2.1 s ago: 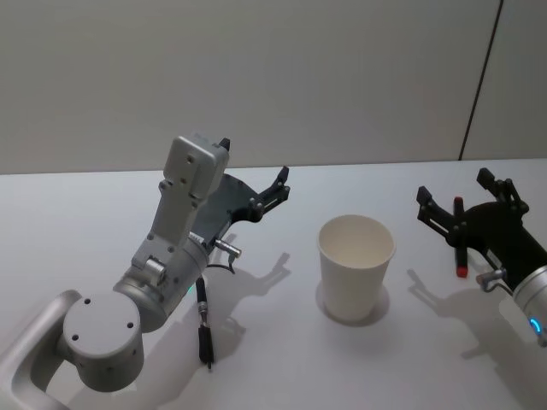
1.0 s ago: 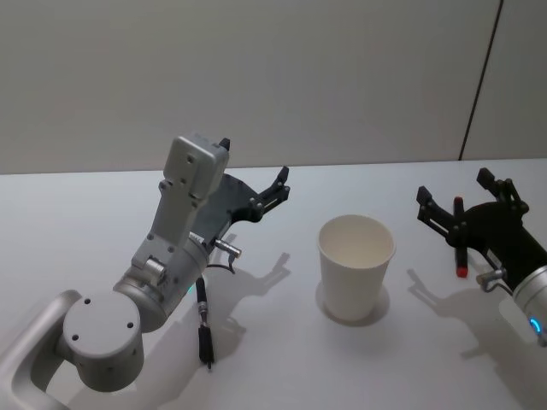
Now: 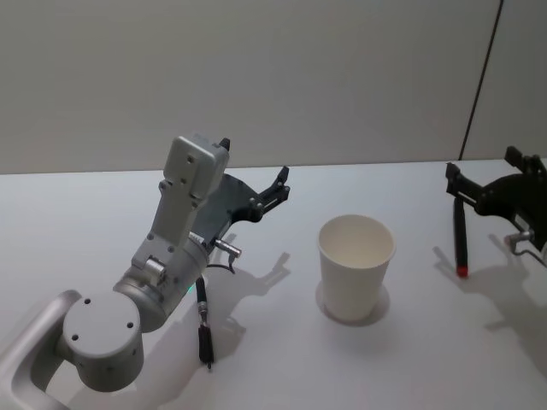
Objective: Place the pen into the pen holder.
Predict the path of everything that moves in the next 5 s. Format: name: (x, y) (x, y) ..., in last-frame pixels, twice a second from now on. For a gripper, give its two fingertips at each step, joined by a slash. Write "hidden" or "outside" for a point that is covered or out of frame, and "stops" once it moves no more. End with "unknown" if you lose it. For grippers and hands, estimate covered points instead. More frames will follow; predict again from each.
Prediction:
robot's right gripper: (448, 166)/(506, 150) (462, 177)/(516, 169) (462, 192)/(514, 190) (449, 201)/(499, 201) (434, 206)/(484, 205) (424, 208)/(473, 205) (421, 209)/(467, 205) (431, 208)/(455, 206) (438, 208)/(447, 207) stops

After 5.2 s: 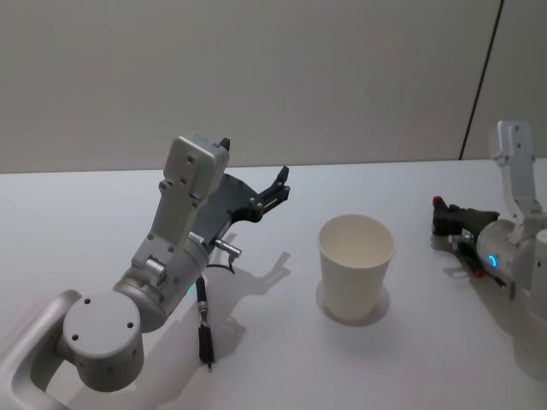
black marker with red ends: (458, 237) (454, 231) (444, 207) (436, 161) (431, 105) (405, 60) (367, 68) (355, 107) (353, 132) (351, 153) (352, 165)
robot's right gripper: (438, 208)/(448, 207) (438, 208)/(447, 207) (423, 181)/(433, 179) (420, 129)/(431, 128) (422, 67)/(434, 66) (392, 10)/(405, 8) (343, 14)/(355, 12) (328, 65)/(339, 61) (317, 103)/(327, 99) (316, 125)/(326, 121) (332, 122)/(341, 117)

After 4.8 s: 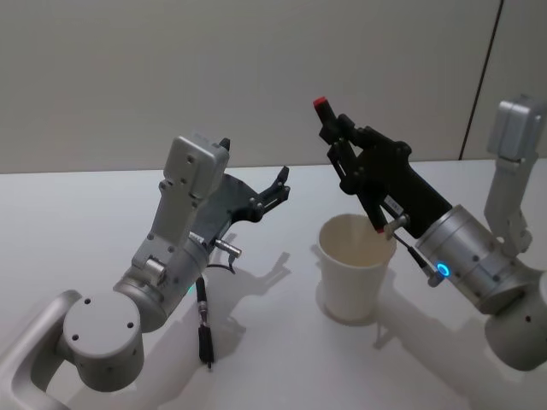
black marker with red ends: (350, 165) (355, 164) (357, 164) (360, 170) (363, 177) (363, 185) (360, 187) (350, 246) (348, 251) (348, 245) (342, 258)
robot's right gripper: (326, 123)/(336, 119) (334, 122)/(344, 118) (335, 122)/(345, 118) (336, 123)/(346, 118) (341, 136)/(351, 132) (341, 144)/(351, 140) (339, 146)/(349, 143) (330, 148)/(353, 139) (319, 154)/(364, 136) (326, 142)/(375, 124) (387, 69)/(441, 59)

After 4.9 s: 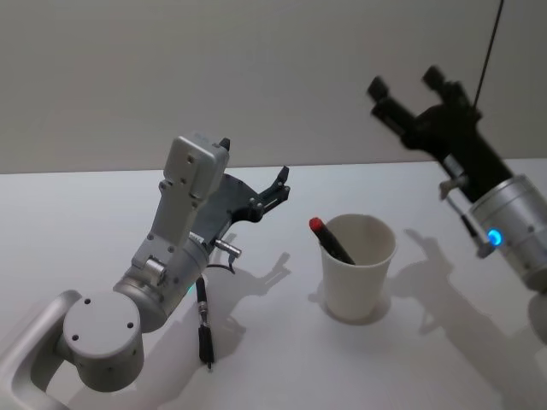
robot's left gripper: (227, 144)/(282, 172) (227, 144)/(282, 172) (227, 145)/(282, 172) (204, 160)/(260, 185) (166, 214)/(223, 232) (163, 271)/(220, 288) (176, 293)/(232, 312) (179, 304)/(233, 327) (179, 309)/(233, 335) (176, 312)/(230, 339) (174, 312)/(227, 340)
robot's right gripper: (374, 81)/(428, 69) (434, 32)/(493, 27) (457, 16)/(518, 13) (464, 12)/(526, 9) stops

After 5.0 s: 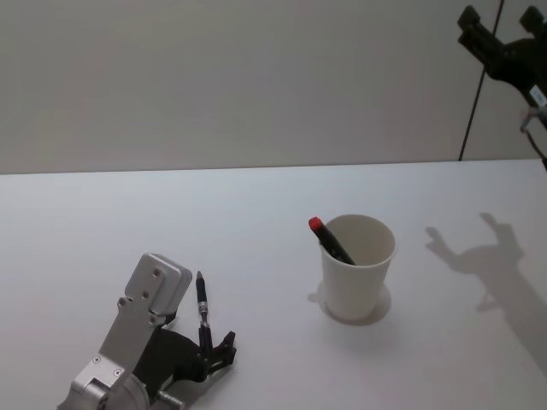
black and silver ballpoint pen: (204, 321) (202, 321) (200, 321) (206, 321) (206, 321) (201, 311) (189, 290) (172, 242) (168, 169) (196, 111) (232, 58)
robot's left gripper: (174, 312)/(227, 340) (179, 315)/(221, 337) (190, 323)/(207, 331) (194, 326)/(201, 329) (194, 326)/(201, 330) (189, 316)/(196, 320) (179, 298)/(186, 302) (161, 250)/(169, 253) (153, 177)/(161, 180) (181, 91)/(190, 95) (225, 49)/(235, 53)
robot's right gripper: (466, 10)/(529, 8) (466, 10)/(529, 8) (466, 10)/(529, 8) (466, 10)/(529, 8) (466, 10)/(529, 8) (466, 10)/(529, 8) (466, 10)/(529, 8) (466, 10)/(529, 8) (466, 10)/(529, 8) (453, 6)/(511, 6) outside/(475, 6)

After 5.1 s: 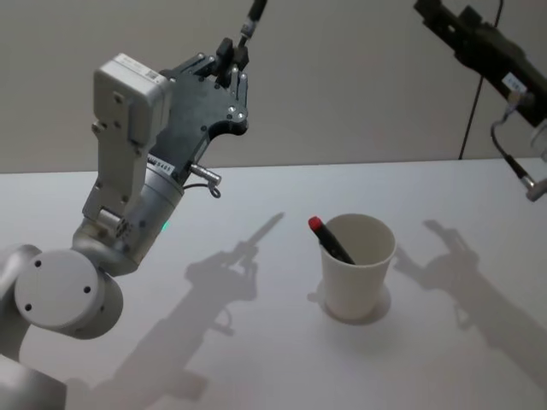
black and silver ballpoint pen: (239, 47) (246, 49) (253, 51) (250, 51) (246, 53) (241, 55) stops
robot's left gripper: (229, 47)/(238, 52) (240, 51)/(250, 55) (243, 52)/(253, 57) (240, 53)/(249, 57) (234, 56)/(243, 60) (230, 59)/(239, 63) stops
robot's right gripper: outside/(467, 8) outside/(414, 10) outside/(376, 12) outside/(341, 13) outside/(312, 11) outside/(294, 8) outside/(279, 17) (239, 0)/(273, 24) outside/(259, 21) outside/(256, 21) outside/(255, 18)

